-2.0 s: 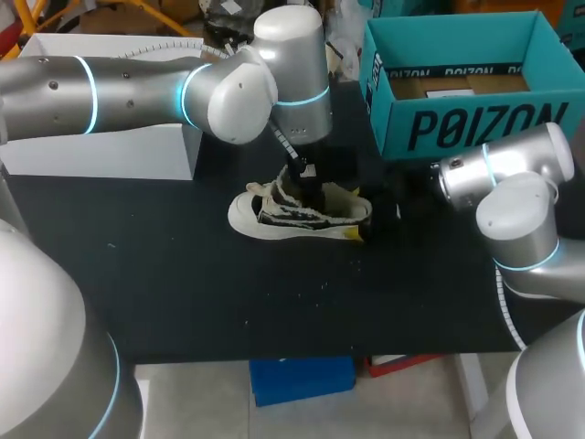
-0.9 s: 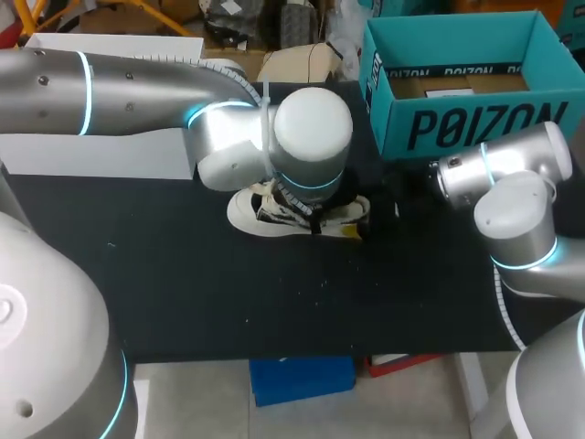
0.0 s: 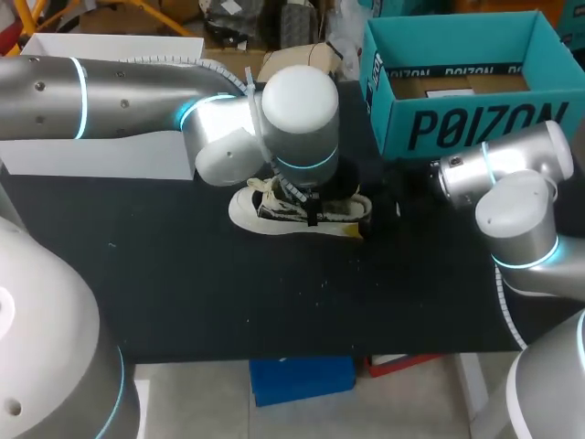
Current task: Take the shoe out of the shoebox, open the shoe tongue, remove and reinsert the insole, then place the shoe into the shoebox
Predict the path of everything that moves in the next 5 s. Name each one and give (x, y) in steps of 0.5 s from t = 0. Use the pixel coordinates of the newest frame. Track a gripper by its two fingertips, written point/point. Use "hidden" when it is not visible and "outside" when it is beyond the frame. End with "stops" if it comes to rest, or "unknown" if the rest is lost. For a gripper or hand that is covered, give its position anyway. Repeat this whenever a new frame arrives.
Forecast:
blue and white insole: hidden (313, 208) (313, 209) (314, 209) (314, 209) (324, 202) (334, 194) (351, 165) (363, 140) stops
robot's left gripper: (315, 205)/(316, 214) (316, 192)/(317, 196) (318, 201)/(318, 201) (326, 197)/(326, 206) (335, 200)/(334, 206) (343, 204)/(343, 206) (351, 189)/(350, 191) (375, 137)/(375, 140) (367, 117)/(366, 119) (361, 97)/(360, 99) (357, 102)/(356, 103)

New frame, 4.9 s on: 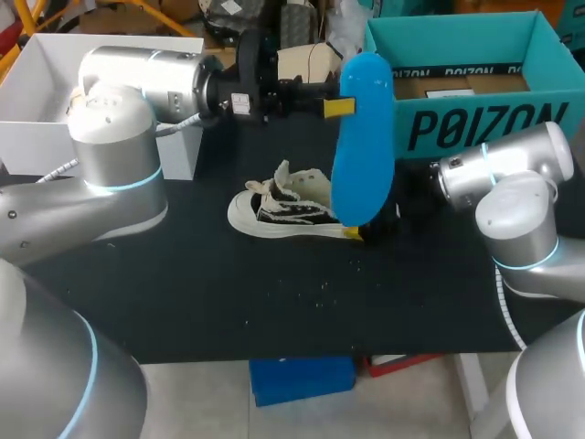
blue and white insole: (365, 141) (377, 130) (389, 119) (401, 116) (412, 118) stops
robot's left gripper: (355, 102)/(354, 104) (360, 79)/(359, 80) (377, 72)/(376, 74) (399, 70)/(397, 72) (398, 74)/(397, 77) stops
robot's right gripper: (343, 233)/(344, 206) (343, 233)/(344, 206) (343, 233)/(344, 206) (343, 233)/(344, 206) (343, 233)/(344, 206) (344, 233)/(345, 205) (362, 231)/(365, 199) (361, 218)/(360, 184) (353, 207)/(349, 173) (348, 217)/(345, 184) (343, 226)/(342, 194)

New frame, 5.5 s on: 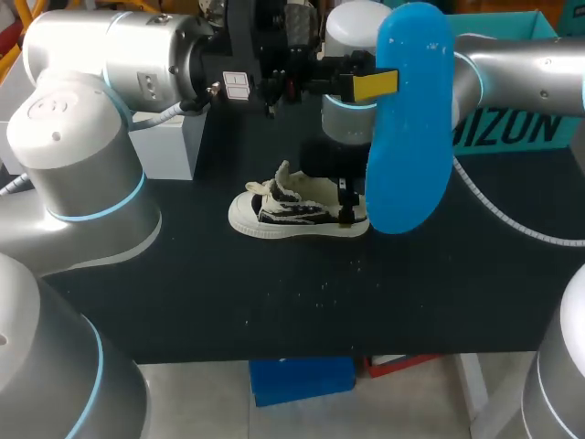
robot's right gripper: (342, 228)/(341, 195) (340, 223)/(338, 190) (346, 223)/(342, 189) (352, 225)/(348, 191) (357, 231)/(354, 198) (357, 236)/(355, 204) (358, 238)/(355, 207) (372, 221)/(369, 189) (358, 199)/(355, 165) (334, 194)/(331, 164) (313, 205)/(311, 179)

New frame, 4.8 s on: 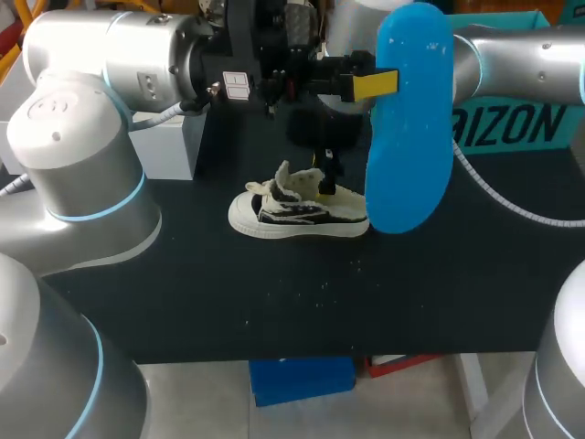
black and white canvas shoe: (300, 207) (301, 208) (301, 210) (302, 210) (315, 185) (331, 168) (332, 171) (327, 179) (327, 189) stops
robot's right gripper: (320, 199)/(317, 171) (308, 211)/(307, 187) (306, 204)/(306, 200) (307, 203)/(307, 202) (320, 178)/(320, 177) (347, 156)/(348, 155) (351, 164)/(352, 164) (348, 183)/(349, 183) (340, 196)/(351, 195) (315, 166)/(358, 172) (326, 151)/(369, 162)

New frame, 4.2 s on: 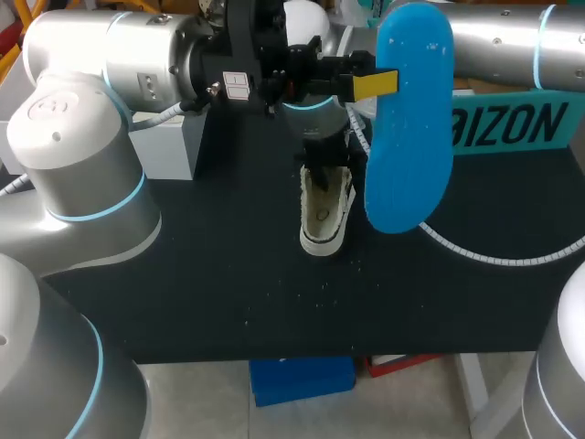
blue and white insole: (410, 119) (410, 119) (410, 119) (410, 119) (410, 119) (403, 134) (396, 148) (389, 163) (390, 184) (390, 206) (364, 230)
robot's left gripper: (397, 76)/(395, 79) (397, 76)/(395, 79) (397, 76)/(395, 79) (397, 76)/(395, 79) (397, 76)/(395, 79) (397, 76)/(395, 79) (401, 86)/(400, 89) (382, 137)/(381, 140) (375, 141)/(373, 144) (388, 188)/(387, 192) (357, 226)/(355, 229)
robot's right gripper: (329, 188)/(353, 188) (318, 154)/(363, 162) (332, 149)/(374, 164) (345, 126)/(378, 153) (369, 113)/(384, 148) (378, 114)/(377, 151) stops

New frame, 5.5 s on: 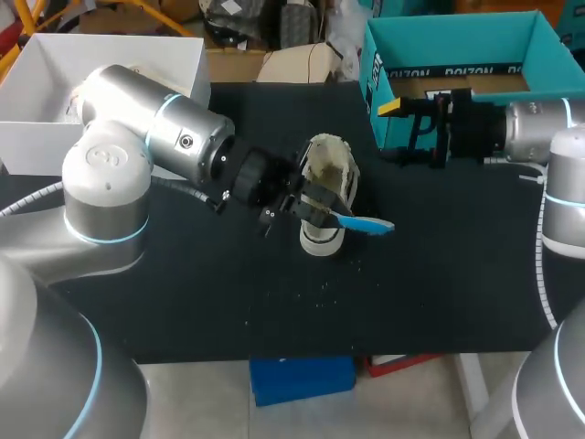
blue and white insole: (365, 225) (347, 204) (345, 187) (332, 188) (315, 175) (326, 161) stops
robot's left gripper: (355, 219)/(353, 222) (336, 215)/(334, 218) (331, 214)/(330, 216) (323, 220)/(322, 221) (304, 211)/(303, 212) (318, 192)/(317, 193) (320, 189)/(319, 190) (319, 189)/(319, 190) (319, 189)/(319, 190) (319, 189)/(319, 190) (314, 186)/(306, 194)
robot's right gripper: (377, 114)/(377, 150) (377, 114)/(377, 151) (377, 114)/(377, 150) (377, 114)/(377, 150) (377, 114)/(377, 150) (377, 114)/(377, 150) (370, 120)/(373, 153) (343, 133)/(346, 162) (335, 145)/(337, 157) (331, 151)/(332, 157) (331, 153)/(331, 155)

